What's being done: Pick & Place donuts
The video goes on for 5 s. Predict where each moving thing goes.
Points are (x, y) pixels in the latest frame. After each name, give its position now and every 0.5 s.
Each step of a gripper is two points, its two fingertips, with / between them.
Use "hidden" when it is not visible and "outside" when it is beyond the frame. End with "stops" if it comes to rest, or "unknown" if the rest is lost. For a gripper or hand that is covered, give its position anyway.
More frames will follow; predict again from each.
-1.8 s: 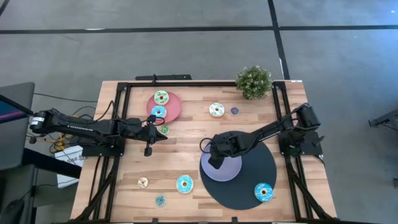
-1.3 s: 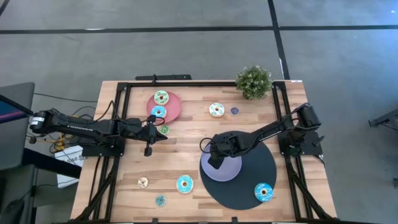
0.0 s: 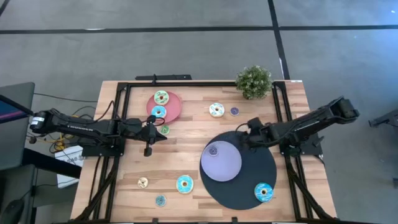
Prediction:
small purple donut: (234, 111) (234, 111) (234, 111) hidden hidden hidden hidden hidden hidden hidden (227, 146)
robot's right gripper: (243, 133)/(250, 129) (237, 122)/(248, 118) (231, 119)/(242, 115) (229, 114)/(240, 111) (229, 112)/(239, 110) (230, 112)/(239, 110) (230, 113)/(239, 110) (230, 113)/(238, 111) (229, 115)/(236, 113) (224, 137)/(229, 133) (222, 149)/(226, 145)

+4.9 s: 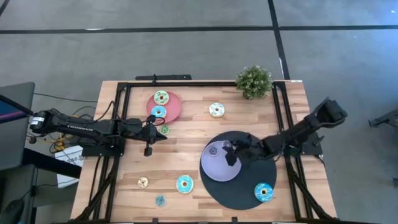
robot's left gripper: (167, 138)/(167, 138) (167, 138)/(167, 138) (167, 138)/(167, 138) (171, 134)/(171, 134) (172, 125)/(173, 131) (193, 104)/(200, 116) (210, 98)/(218, 105) (211, 101)/(219, 109) (209, 103)/(217, 110) (209, 106)/(216, 112) (212, 105)/(220, 111)
robot's right gripper: (223, 148)/(227, 143) (220, 152)/(225, 147) (219, 152)/(224, 146) (231, 140)/(236, 132) (244, 134)/(249, 128) stops

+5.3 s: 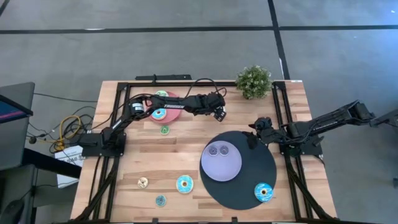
robot's left gripper: (211, 105)/(219, 111) (212, 107)/(219, 112) (213, 108)/(218, 111) (214, 108)/(218, 111) (208, 102)/(212, 105) (181, 96)/(186, 100) (169, 100)/(174, 101) (167, 103)/(172, 103) stops

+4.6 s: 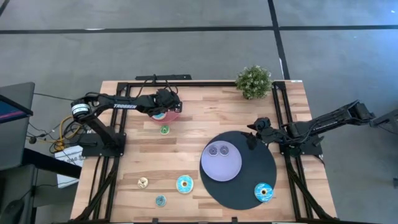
robot's left gripper: (166, 102)/(173, 103) (166, 101)/(174, 102) (175, 97)/(182, 101) (176, 115)/(176, 115) (173, 141)/(173, 141) (174, 145)/(175, 146) (169, 145)/(175, 153) (161, 143)/(169, 149) (160, 136)/(170, 141) (160, 132)/(170, 137) (159, 129)/(170, 133)

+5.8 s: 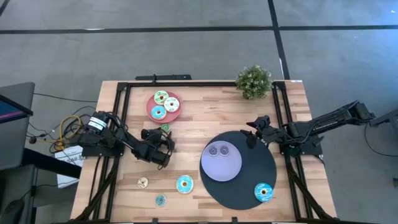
small green donut: (165, 128) (167, 128) (168, 130) (169, 133) (173, 137) (184, 140) (195, 144) (206, 161) (220, 159) (229, 164) (229, 163)
robot's left gripper: (160, 128)/(170, 132) (164, 130)/(171, 132) (166, 133)/(171, 136) (166, 137)/(171, 140) (169, 140)/(174, 144) (179, 146)/(183, 151) (190, 143)/(193, 149) (206, 159)/(205, 166) (219, 156)/(219, 163) (228, 160)/(228, 167) (230, 159)/(230, 168)

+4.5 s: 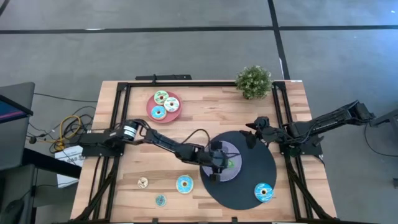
robot's left gripper: (228, 160)/(228, 167) (230, 159)/(230, 168) (230, 149)/(230, 160) (207, 147)/(207, 148) (177, 141)/(177, 141) (170, 139)/(170, 139) stops
robot's right gripper: (240, 131)/(245, 125) (240, 131)/(245, 125) (240, 131)/(245, 125) (240, 131)/(244, 125) (239, 130)/(244, 125) (236, 136)/(241, 130) (252, 152)/(259, 147) (267, 178)/(276, 174) (266, 191)/(276, 188) (265, 193)/(275, 189) (263, 193)/(273, 189)

